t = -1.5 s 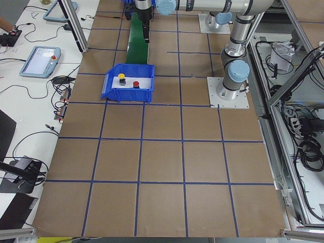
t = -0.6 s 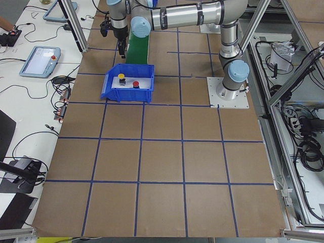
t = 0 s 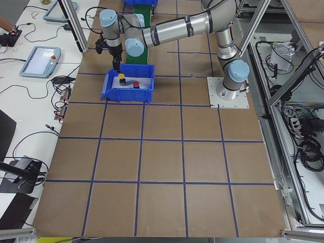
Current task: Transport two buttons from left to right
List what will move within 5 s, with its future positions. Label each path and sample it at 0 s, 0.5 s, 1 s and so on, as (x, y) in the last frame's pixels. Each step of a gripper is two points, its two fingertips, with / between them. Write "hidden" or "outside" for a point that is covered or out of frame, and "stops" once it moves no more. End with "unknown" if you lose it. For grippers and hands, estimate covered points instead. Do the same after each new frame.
yellow push button: (122, 79) (122, 79) (122, 79) (122, 79) (121, 76) (121, 72) (125, 65) (129, 58) (132, 54) (133, 53) (134, 52)
robot's left gripper: (119, 74)/(120, 63) (118, 81)/(119, 71) (119, 84)/(120, 74) (123, 84)/(123, 77) (122, 82)/(122, 78) (122, 73)/(122, 68) (128, 55)/(129, 51) (132, 55)/(132, 52) (133, 56)/(133, 53) (134, 56)/(134, 53) (134, 53)/(133, 45)

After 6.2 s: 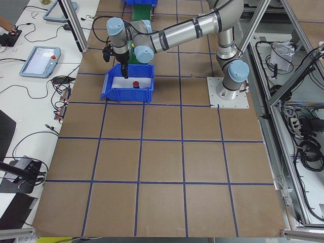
yellow push button: (134, 49) hidden hidden hidden hidden hidden (136, 41) hidden hidden hidden hidden
red push button: (136, 86) (136, 86) (136, 86) (136, 85) (135, 82) (131, 65) (128, 52) (130, 52) (132, 53) stops
robot's left gripper: (127, 78)/(127, 67) (134, 85)/(134, 74) (137, 88)/(137, 77) (137, 89)/(137, 80) (135, 86)/(135, 81) (129, 69)/(130, 64) (128, 51)/(128, 46) (132, 51)/(131, 46) (132, 53)/(132, 49) (134, 53)/(133, 49) (132, 53)/(131, 45)
robot's right gripper: outside outside outside outside outside outside (146, 3)/(136, 2) (146, 4)/(135, 4) (146, 4)/(135, 3) (147, 5)/(136, 5) (147, 6)/(137, 6)

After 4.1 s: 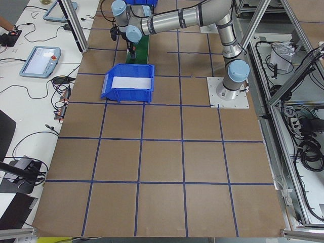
yellow push button: hidden hidden hidden (137, 34) (137, 33) (137, 32) (137, 30) (137, 29) (137, 28) stops
red push button: (133, 53) (134, 53) (134, 52) (134, 51) (134, 49) (134, 48) (135, 47) (135, 45) (135, 44) stops
robot's left gripper: (133, 53)/(132, 49) (134, 53)/(133, 49) (131, 53)/(131, 44) (130, 51)/(129, 41) (135, 47)/(135, 37) (140, 44)/(140, 33) (143, 46)/(143, 36) (145, 44)/(145, 34) (146, 42)/(145, 32) stops

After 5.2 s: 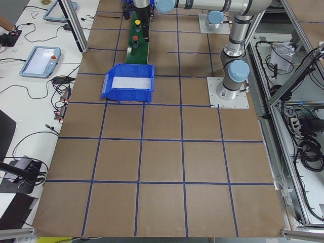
yellow push button: (138, 26) (138, 24) (138, 23) (138, 22) (138, 21) (138, 20) (138, 19) (139, 18) stops
red push button: (135, 42) (135, 40) (136, 38) (136, 37) (136, 36) (136, 35) (136, 34) (136, 33) (136, 31) stops

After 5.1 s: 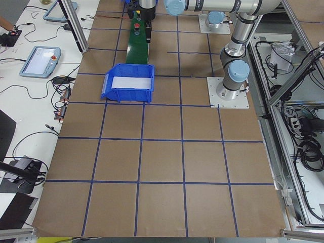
red push button: (137, 29) (137, 28) (137, 27) (137, 26) (137, 24) (137, 23) (137, 23) (138, 22) (138, 21) stops
robot's right gripper: (144, 9)/(133, 7) (144, 9)/(134, 7) (145, 9)/(134, 8) (144, 9)/(134, 8) (145, 9)/(134, 8) (145, 10)/(134, 8) (145, 10)/(135, 8) (145, 10)/(135, 8) (144, 10)/(135, 9) (141, 7)/(136, 7) outside

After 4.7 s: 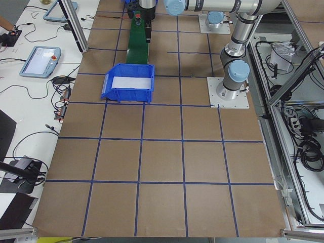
red push button: (138, 19) (138, 18) (138, 17) (138, 16) (138, 16) (138, 15) (138, 14) (138, 13) (138, 12) (139, 11) hidden
robot's right gripper: (140, 3)/(135, 2) outside outside outside outside outside outside (139, 5)/(129, 5) (143, 11)/(132, 11) stops

